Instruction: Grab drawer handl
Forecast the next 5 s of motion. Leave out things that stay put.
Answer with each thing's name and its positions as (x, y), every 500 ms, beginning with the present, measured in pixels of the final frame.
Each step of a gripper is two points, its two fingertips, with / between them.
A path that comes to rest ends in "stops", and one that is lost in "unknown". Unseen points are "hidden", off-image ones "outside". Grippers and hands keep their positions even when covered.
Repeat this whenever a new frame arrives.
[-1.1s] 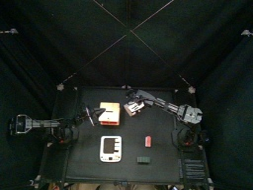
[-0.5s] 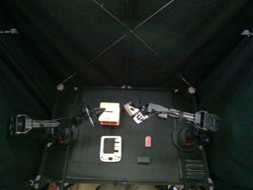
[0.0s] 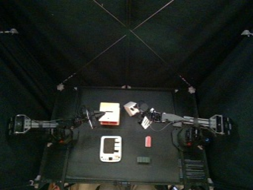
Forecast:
left gripper: (106, 112)/(106, 113) (108, 121)/(108, 122) (109, 124)/(109, 125) (110, 126)/(110, 128) (111, 126)/(111, 127) (111, 126)/(111, 127) (110, 126)/(110, 127) (111, 125)/(111, 127) (109, 123)/(111, 126) stops
right gripper: (138, 123)/(140, 121) (135, 119)/(136, 118) (128, 117)/(128, 116) (120, 115)/(120, 115) (115, 115)/(115, 115) (113, 114)/(113, 113) (111, 111)/(111, 110) stops

